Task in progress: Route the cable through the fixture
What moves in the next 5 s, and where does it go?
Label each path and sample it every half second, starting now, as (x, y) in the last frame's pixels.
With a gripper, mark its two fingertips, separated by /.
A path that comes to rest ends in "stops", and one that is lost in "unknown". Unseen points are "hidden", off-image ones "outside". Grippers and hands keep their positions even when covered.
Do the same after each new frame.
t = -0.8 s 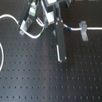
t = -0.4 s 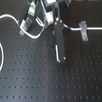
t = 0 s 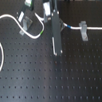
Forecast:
white cable with coloured tape marks: (44, 27) (44, 26) (44, 25) (47, 24) (49, 23) (50, 23) (50, 23) (50, 23) (50, 21) (50, 19) (50, 20)
robot gripper: (45, 22)/(47, 21) (47, 16)/(48, 15) (52, 12)/(53, 11) (58, 5)/(60, 4) outside outside outside outside outside outside outside

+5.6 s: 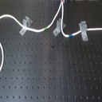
white cable with coloured tape marks: (52, 23) (52, 24) (51, 24) (51, 24) (49, 24) (48, 25) (47, 25) (47, 25) (46, 25) (45, 27) (42, 28)
robot gripper: (62, 2)/(64, 2) (62, 5)/(64, 5) (62, 8)/(64, 8) (61, 9)/(63, 9) (58, 9)/(60, 9) (56, 10)/(58, 9) (55, 11)/(57, 9) (55, 11)/(57, 9) (53, 12)/(55, 11) (54, 18)/(56, 16) (50, 22)/(52, 21)

